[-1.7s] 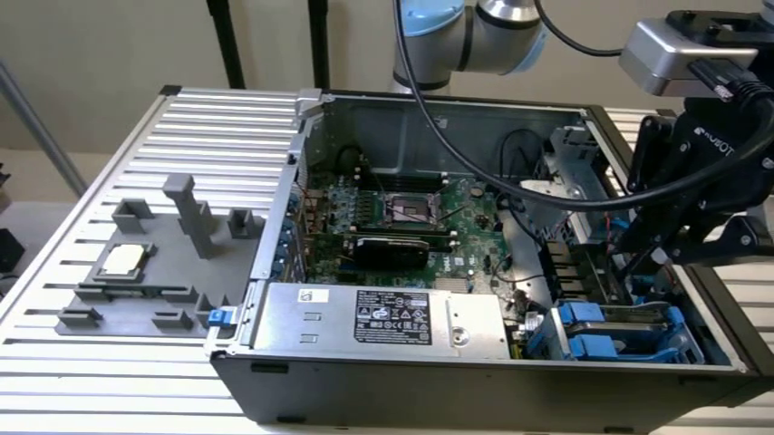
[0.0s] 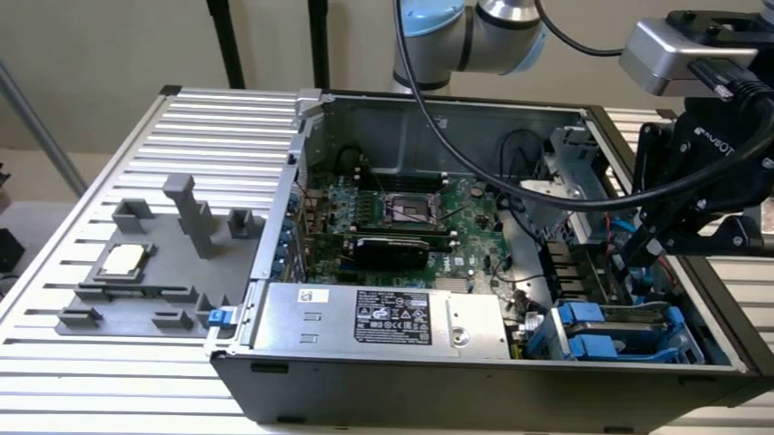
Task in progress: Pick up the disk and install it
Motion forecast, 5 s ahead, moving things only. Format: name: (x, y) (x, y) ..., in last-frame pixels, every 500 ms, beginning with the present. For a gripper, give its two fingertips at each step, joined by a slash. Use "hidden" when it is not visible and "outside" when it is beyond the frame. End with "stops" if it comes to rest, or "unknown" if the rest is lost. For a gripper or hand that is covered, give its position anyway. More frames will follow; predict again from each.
gripper: (634, 257)/(634, 258) (635, 257)/(635, 258) (642, 253)/(642, 254) (650, 257)/(650, 257) (650, 260)/(651, 261) (650, 261)/(650, 262) (646, 264)/(646, 264) (639, 266)/(641, 270) (623, 261)/(633, 278) (608, 261)/(616, 278) (614, 260)/(623, 277)

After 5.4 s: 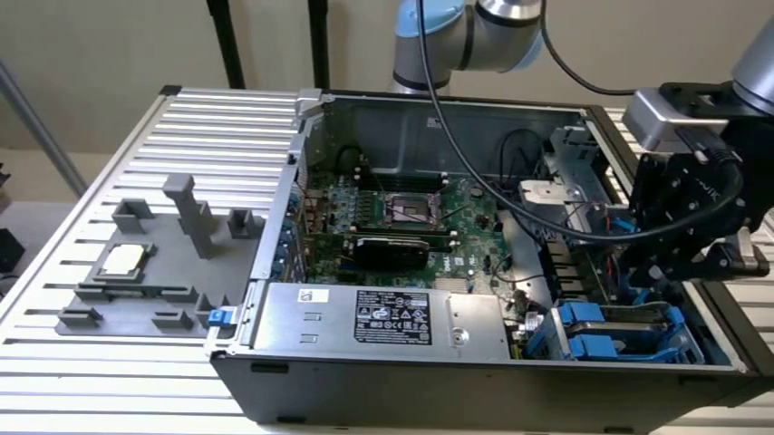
gripper: (627, 263)/(637, 280) (640, 275)/(650, 293) (651, 287)/(662, 306) (655, 289)/(666, 309) (658, 288)/(669, 307) stops

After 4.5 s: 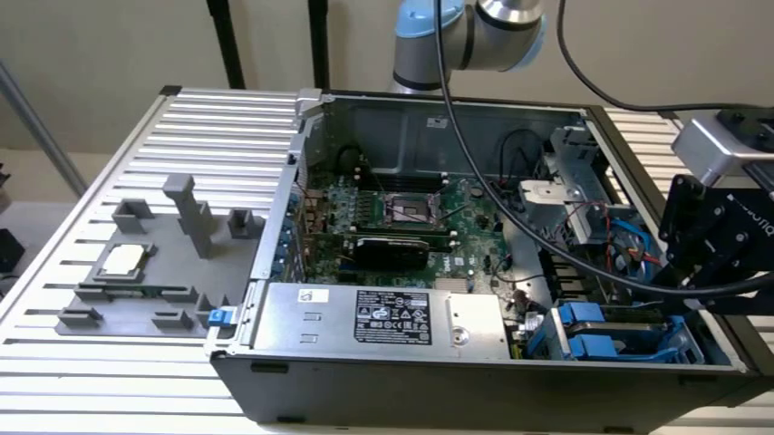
gripper: (659, 288)/(670, 308) (660, 289)/(673, 309) (662, 289)/(675, 309) (663, 289)/(676, 309) (662, 289)/(677, 308) (664, 291)/(675, 305) (665, 293)/(673, 302) (665, 294)/(670, 300) (648, 293)/(653, 300) (633, 293)/(638, 300) (632, 295)/(636, 302)

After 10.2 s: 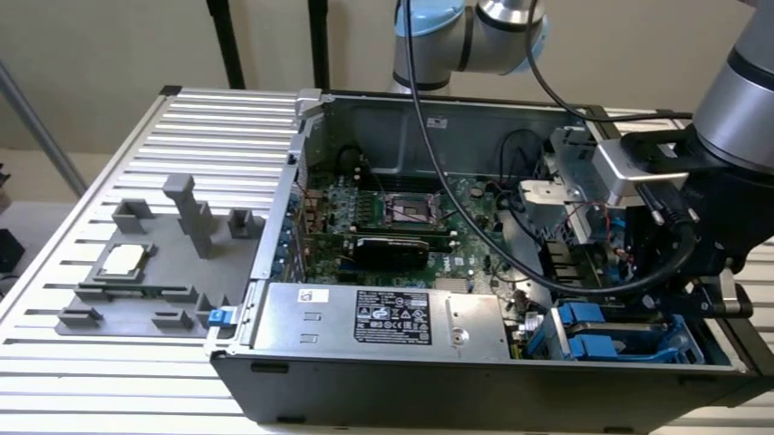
gripper: (633, 300)/(636, 307) (632, 301)/(636, 308) (632, 303)/(635, 309) (632, 303)/(635, 310) (633, 304)/(636, 310) (631, 300)/(638, 313) (638, 293)/(645, 307) (647, 283)/(655, 297) (652, 275)/(661, 289) (638, 274)/(646, 288) (622, 267)/(629, 281)

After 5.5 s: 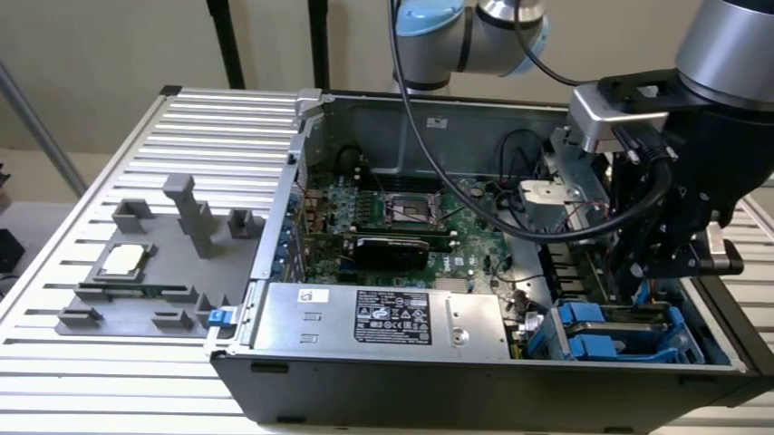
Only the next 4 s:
gripper: (619, 266)/(626, 280) (617, 268)/(624, 282) (617, 269)/(625, 283) (618, 271)/(625, 285) (616, 273)/(623, 287) (618, 278)/(621, 284) (617, 280)/(619, 285) (616, 285)/(619, 290) (617, 287)/(620, 292)

